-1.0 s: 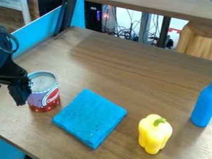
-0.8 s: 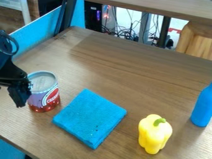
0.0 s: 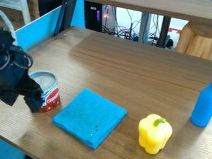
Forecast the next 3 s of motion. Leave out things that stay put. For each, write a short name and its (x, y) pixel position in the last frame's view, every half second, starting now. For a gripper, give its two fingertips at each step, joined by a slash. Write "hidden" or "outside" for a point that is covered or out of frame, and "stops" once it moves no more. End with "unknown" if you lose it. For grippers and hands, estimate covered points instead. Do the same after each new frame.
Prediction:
purple and red can: (43, 91) (50, 85) (65, 71) (84, 62) (96, 57) (99, 56) (99, 56)
black robot gripper: (11, 105)/(36, 112) (25, 94)/(48, 101) (44, 77)/(66, 83) (65, 65)/(86, 71) (76, 59)/(97, 64) (71, 54)/(94, 59) (43, 39)/(73, 45)

